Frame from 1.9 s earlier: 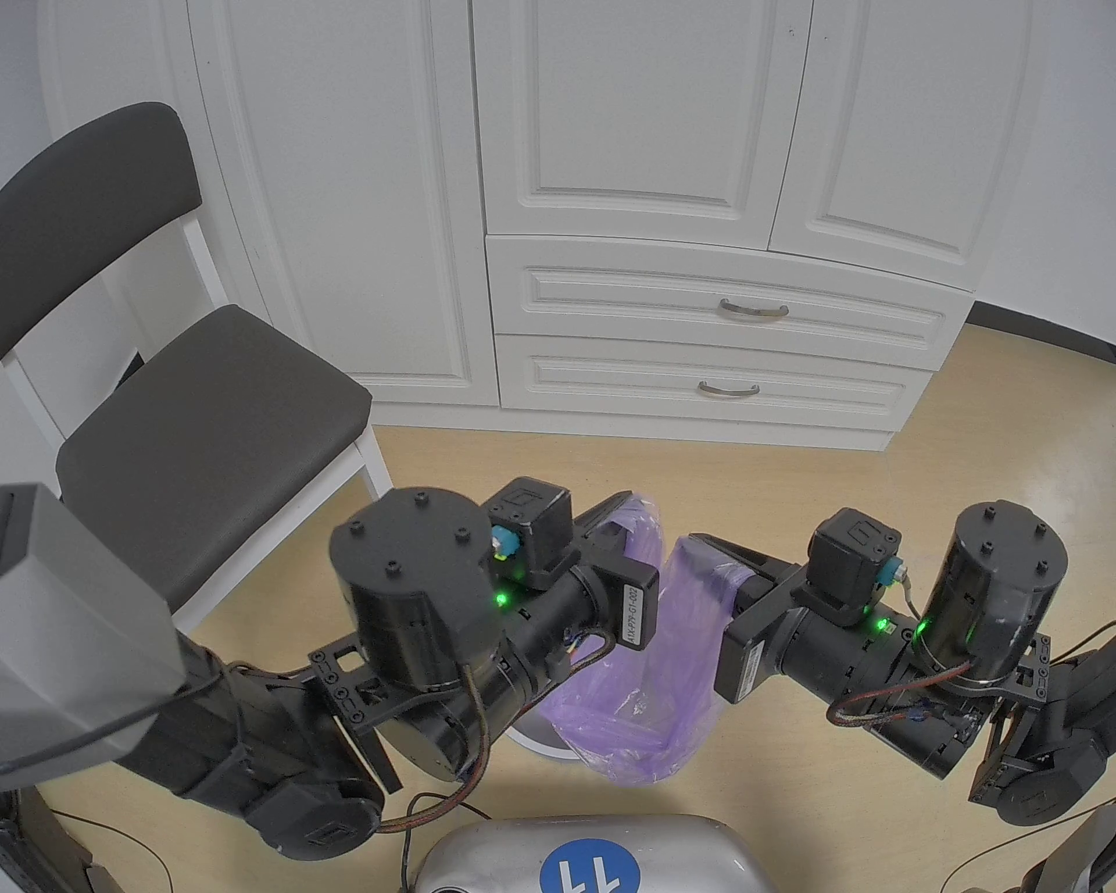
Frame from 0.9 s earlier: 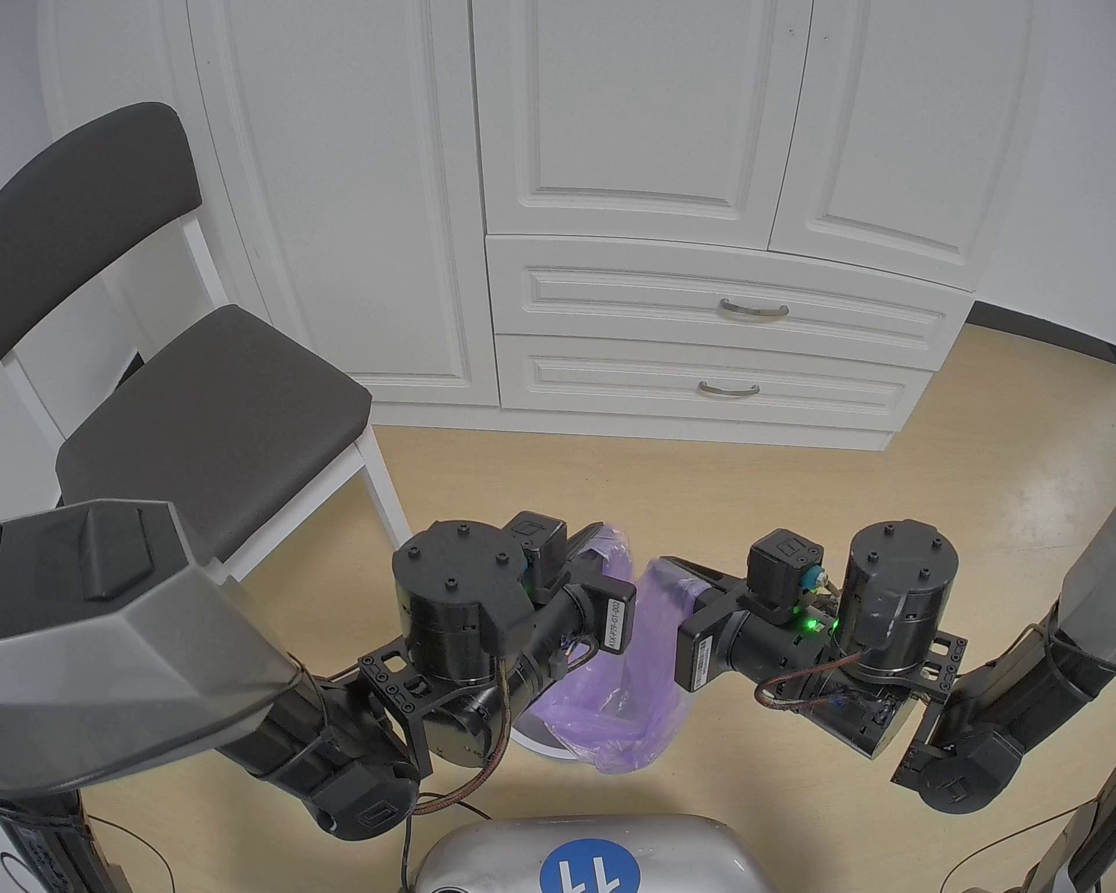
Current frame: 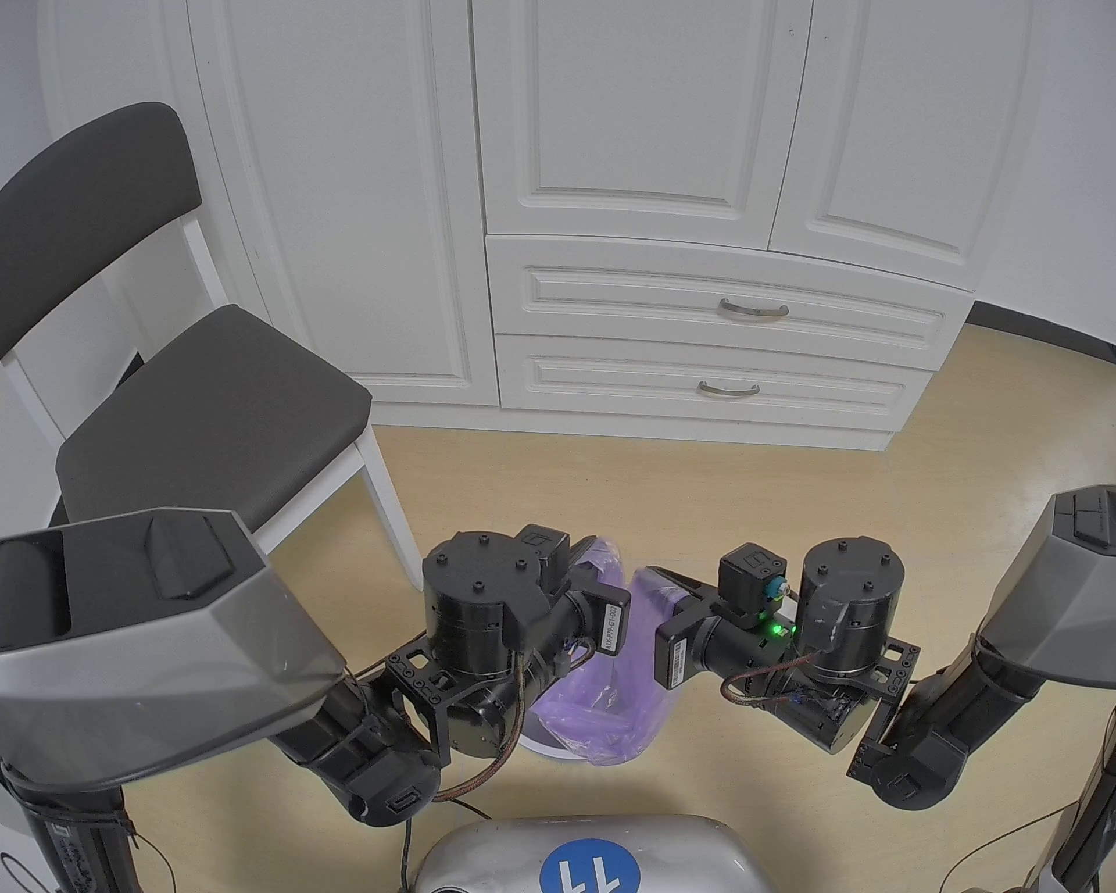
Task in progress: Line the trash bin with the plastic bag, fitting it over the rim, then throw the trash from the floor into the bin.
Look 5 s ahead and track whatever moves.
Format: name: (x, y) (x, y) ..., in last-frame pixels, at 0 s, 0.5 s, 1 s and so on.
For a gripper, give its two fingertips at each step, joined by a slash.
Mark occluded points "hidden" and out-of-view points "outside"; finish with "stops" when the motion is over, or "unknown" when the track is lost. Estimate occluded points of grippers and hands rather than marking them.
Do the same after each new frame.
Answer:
purple plastic bag: (603, 659) (588, 649) (574, 637) (586, 652) (617, 677) (582, 663) (558, 657) (555, 660) (564, 657) (580, 655) (595, 653)
robot's left gripper: (591, 542)/(597, 544) (588, 515)/(595, 517) (567, 482)/(573, 483) (573, 511)/(578, 512) (626, 580)/(631, 581) (549, 546)/(554, 546) (500, 540)/(504, 541) (510, 551)/(515, 552) (484, 547)/(489, 548) (417, 556)/(421, 558) (412, 578)/(416, 580)
robot's right gripper: (644, 577)/(649, 574) (636, 593)/(641, 590) (640, 596)/(645, 594) (632, 601)/(636, 599) (662, 600)/(666, 598) (655, 588)/(659, 586) (590, 592)/(594, 591) (594, 630)/(598, 629) (670, 605)/(674, 603) (755, 614)/(758, 611) (780, 644)/(783, 641)

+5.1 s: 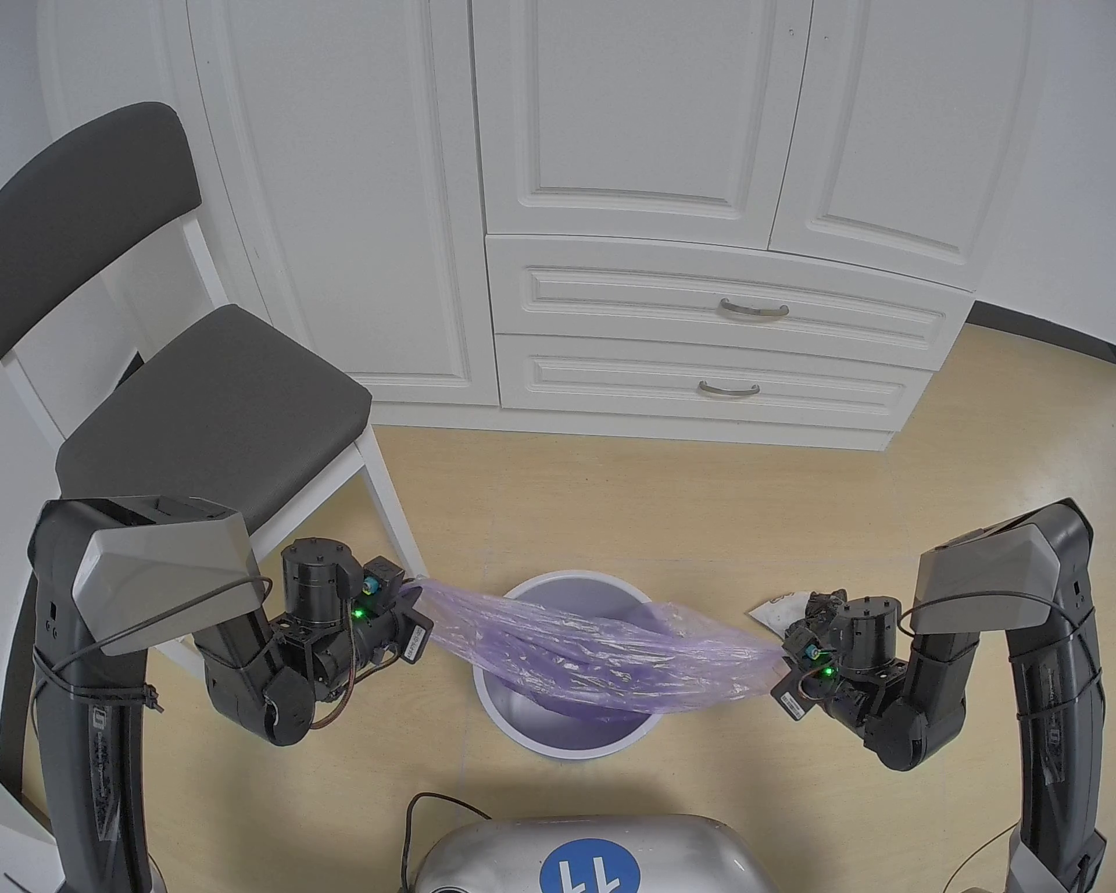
purple plastic bag: (598, 652) (604, 671) (609, 690) (614, 705) (617, 708) (618, 707) (617, 699) stops
robot's left gripper: (413, 583)/(417, 586) (417, 627)/(420, 630) (423, 661)/(426, 665) (415, 668)/(418, 672) (410, 686)/(412, 690) (423, 701)/(425, 705) (436, 658)/(440, 660) (442, 647)/(446, 649) stops
robot's right gripper: (786, 652)/(789, 649) (802, 692)/(804, 689) (803, 706)/(805, 702) (811, 707)/(813, 703) (816, 710)/(818, 706) (802, 707)/(804, 703) (794, 673)/(796, 669) (795, 662)/(798, 659) (749, 704)/(789, 640) (796, 668)/(821, 624) (786, 618)/(824, 582)

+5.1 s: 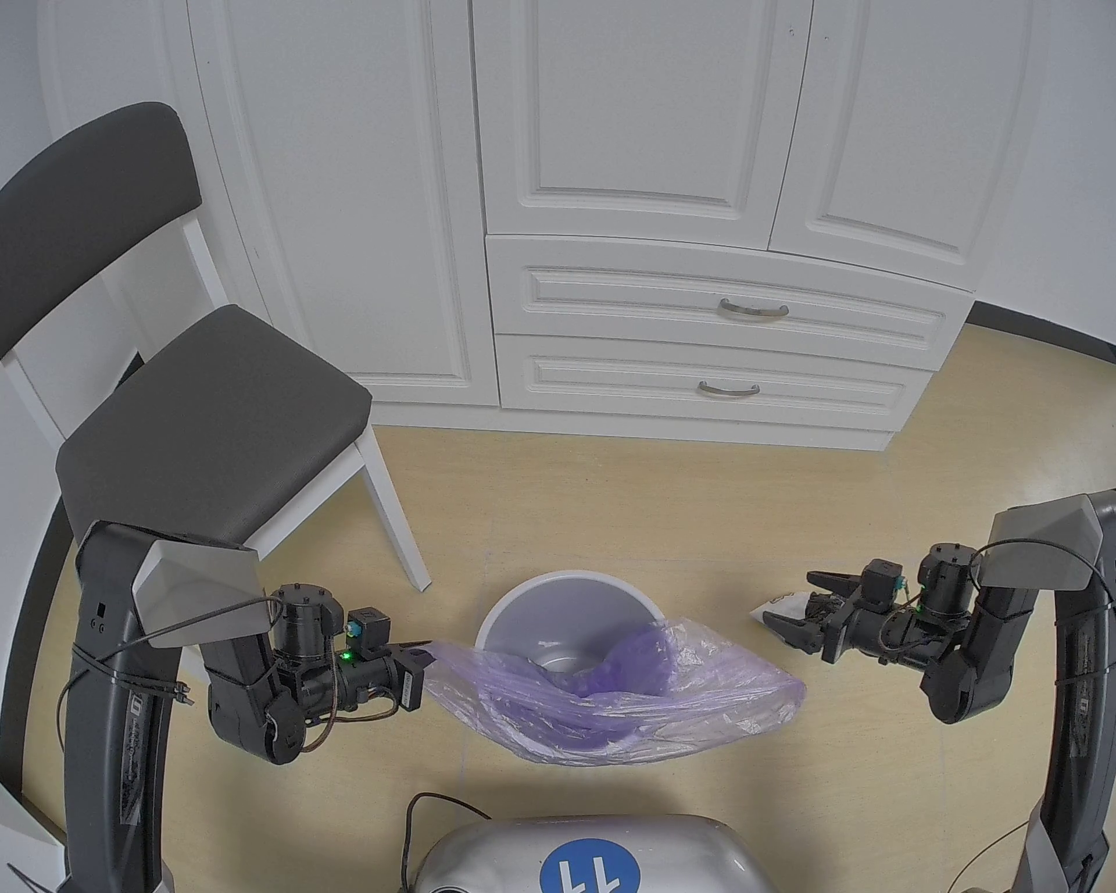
purple plastic bag: (616, 694) (612, 694) (608, 696) (607, 698) (607, 698) (606, 698) (602, 698) (597, 698) (573, 659) (572, 626) (574, 635)
robot's left gripper: (436, 645)/(439, 647) (436, 637)/(439, 639) (407, 624)/(461, 663) (402, 623)/(448, 680) (402, 613)/(454, 664) (402, 611)/(455, 663) (402, 610)/(455, 662) (403, 609)/(456, 660) (403, 608)/(456, 659) (407, 604)/(460, 656) (410, 601)/(464, 655)
robot's right gripper: (770, 617)/(812, 579) (675, 645)/(743, 591) (615, 747)/(683, 673) (611, 770)/(676, 693) (570, 760)/(637, 683) (561, 740)/(629, 669) (569, 745)/(634, 679) (609, 685)/(615, 679) (579, 568)/(584, 565) (569, 471)/(573, 470) (584, 499)/(588, 499)

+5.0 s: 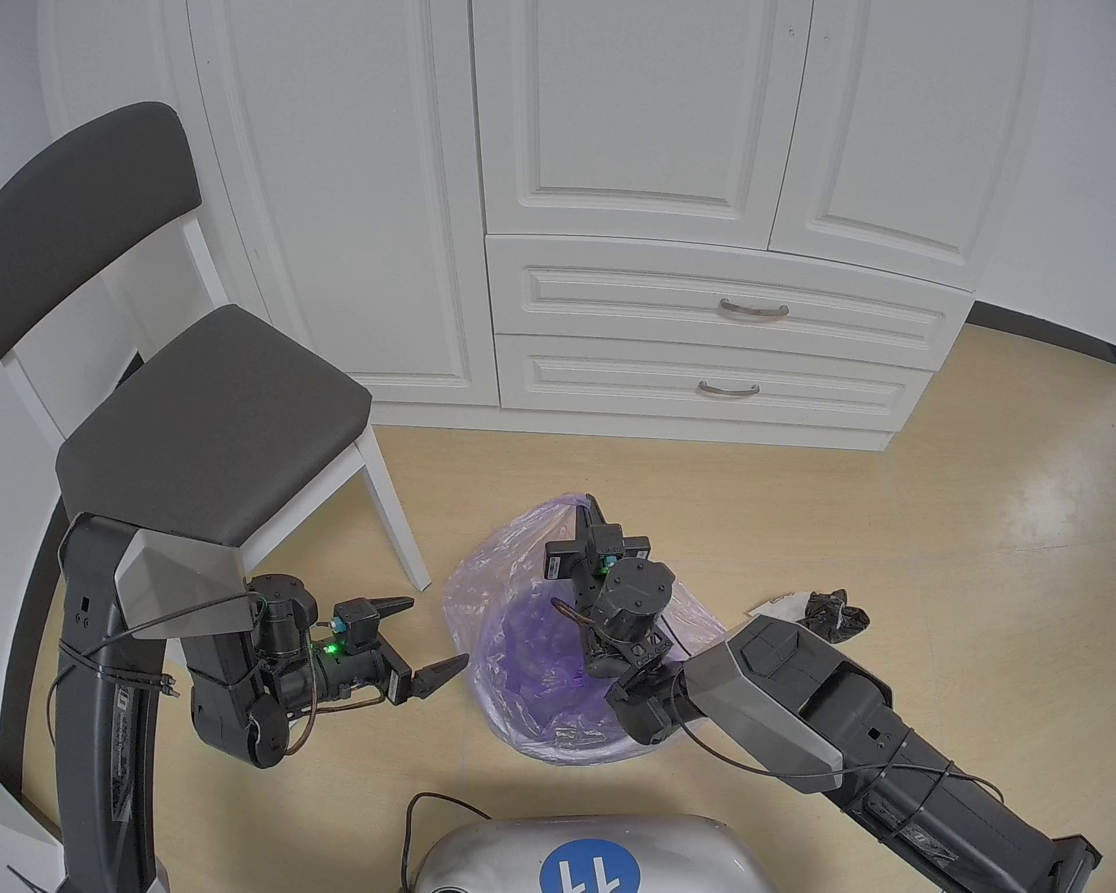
robot's left gripper: (410, 601)/(464, 655) (410, 598)/(463, 651) (409, 591)/(463, 646) (408, 588)/(463, 645) (419, 566)/(488, 620) (441, 601)/(524, 618) (429, 553)/(513, 549) (416, 572)/(494, 574) (417, 594)/(493, 600) (398, 580)/(471, 581) (396, 583)/(467, 582)
robot's right gripper: (584, 499)/(588, 499) (588, 518)/(592, 518) (564, 508)/(617, 502) (563, 569)/(645, 542) (629, 611)/(713, 557) (660, 622)/(743, 571) (616, 618)/(697, 588) (623, 613)/(700, 593) (661, 567)/(734, 557) (662, 557)/(734, 549) (676, 551)/(744, 547)

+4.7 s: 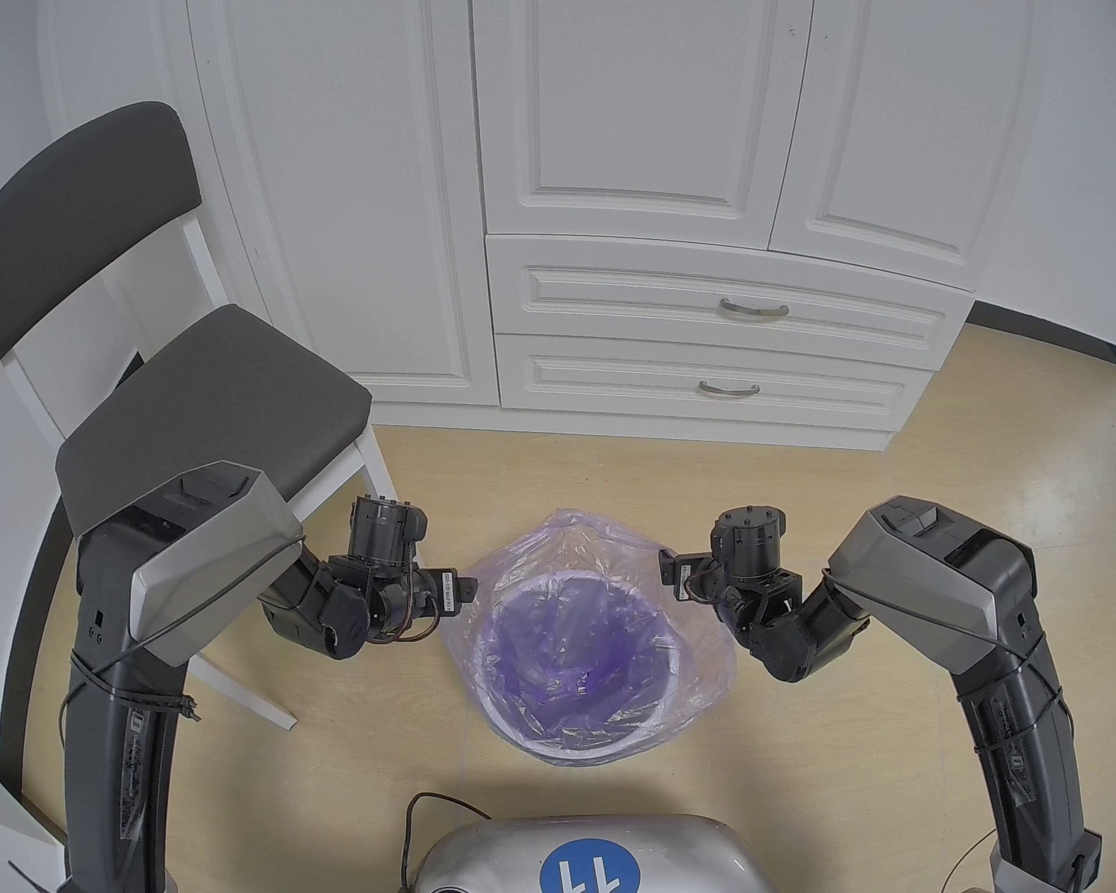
purple plastic bag: (586, 640) (584, 649) (584, 663) stops
robot's left gripper: (398, 582)/(471, 581) (391, 586)/(462, 584) (386, 611)/(457, 614) (381, 601)/(452, 603) (379, 600)/(451, 611) (374, 604)/(446, 619) (369, 594)/(444, 613) (347, 587)/(427, 605) (337, 599)/(418, 616) (327, 607)/(408, 624) (304, 611)/(386, 625)
robot's right gripper: (668, 552)/(739, 546) (677, 555)/(745, 552) (677, 575)/(744, 572) (675, 555)/(742, 557) (672, 541)/(742, 541) (697, 585)/(767, 577) (698, 624)/(764, 601) (670, 584)/(734, 562) (651, 528)/(716, 518) (703, 584)/(762, 553) (737, 663)/(786, 615)

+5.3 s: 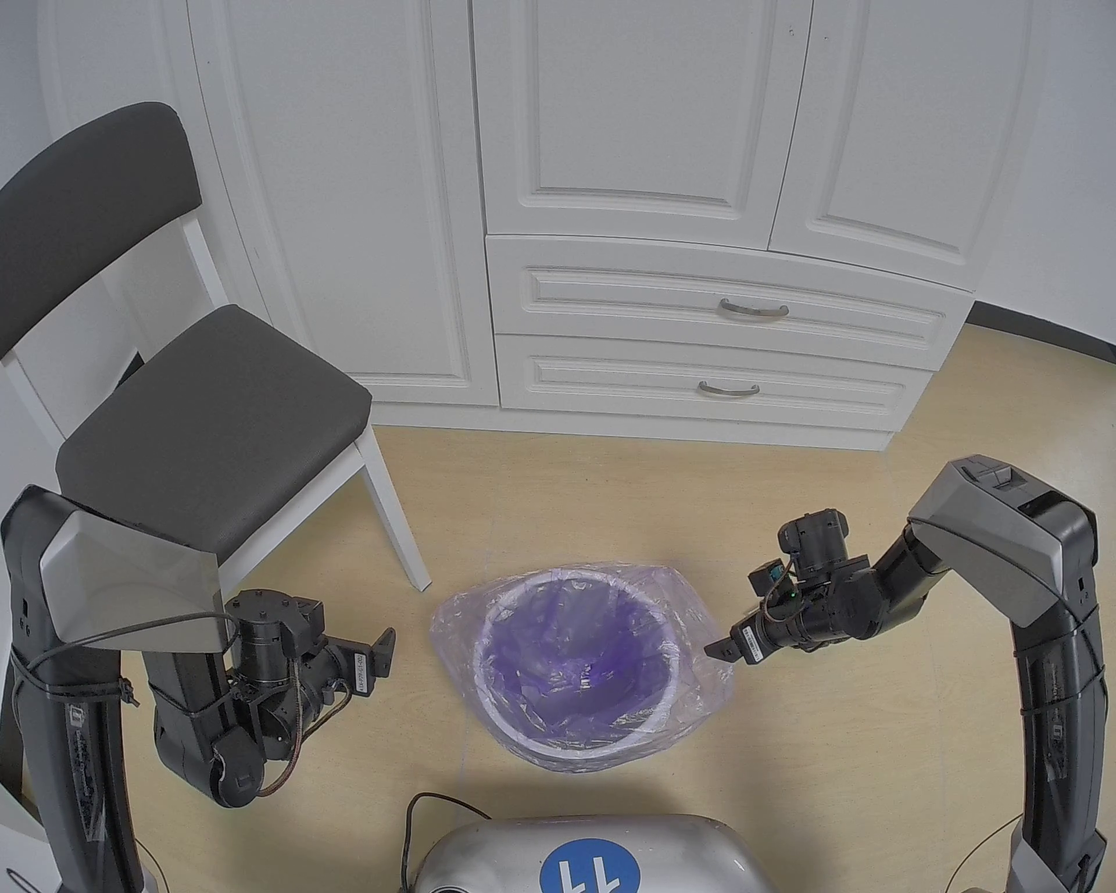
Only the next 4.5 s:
robot's left gripper: (306, 616)/(388, 631) (309, 616)/(391, 632) (316, 614)/(398, 630) (348, 638)/(427, 661) (374, 643)/(440, 675) (396, 587)/(455, 620) (399, 578)/(455, 611) (396, 559)/(452, 592) (383, 574)/(428, 621) (412, 570)/(454, 619)
robot's right gripper: (711, 650)/(765, 613) (691, 622)/(746, 592) (675, 573)/(734, 562) (665, 597)/(724, 594) (665, 597)/(723, 598) (664, 597)/(723, 598) (660, 604)/(719, 605) stops

